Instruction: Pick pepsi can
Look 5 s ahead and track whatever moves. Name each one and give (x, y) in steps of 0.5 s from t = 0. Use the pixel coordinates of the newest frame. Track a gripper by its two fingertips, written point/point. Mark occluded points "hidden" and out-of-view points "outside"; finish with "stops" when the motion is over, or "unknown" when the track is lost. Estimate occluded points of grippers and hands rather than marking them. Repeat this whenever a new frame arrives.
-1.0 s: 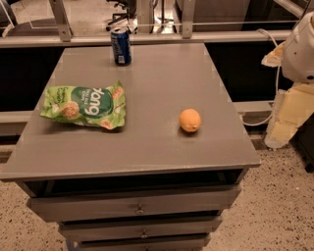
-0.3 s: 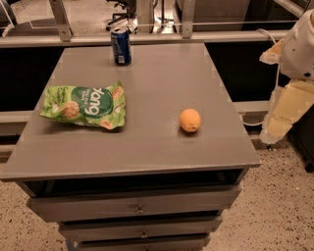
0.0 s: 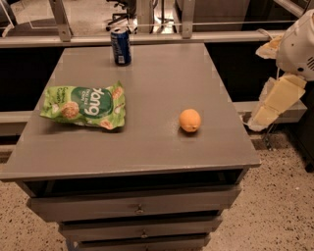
robot gripper: (253, 126)/(257, 52) (230, 105)/(247, 47) (204, 66)/(235, 24) (193, 66)/(226, 27) (183, 66)/(217, 30) (162, 64)/(198, 32) (141, 62)/(179, 33) (123, 61)/(160, 34) (108, 62)/(144, 35) (104, 62)/(138, 36) (105, 58)/(131, 37)

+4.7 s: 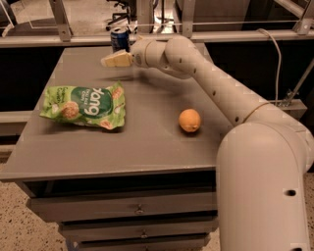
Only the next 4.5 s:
blue pepsi can: (121, 47) (119, 46) (118, 45) (126, 36) (137, 26) (142, 33) (148, 43) (154, 51) (156, 54) (153, 58)
robot gripper: (103, 62)/(136, 37) (105, 56)/(128, 37) (108, 50)/(120, 37) (116, 41)/(128, 29) (128, 33)/(138, 20) (133, 40)/(142, 24) (141, 51)/(147, 33) (147, 60)/(152, 39) (148, 63)/(156, 41) (144, 66)/(154, 44)

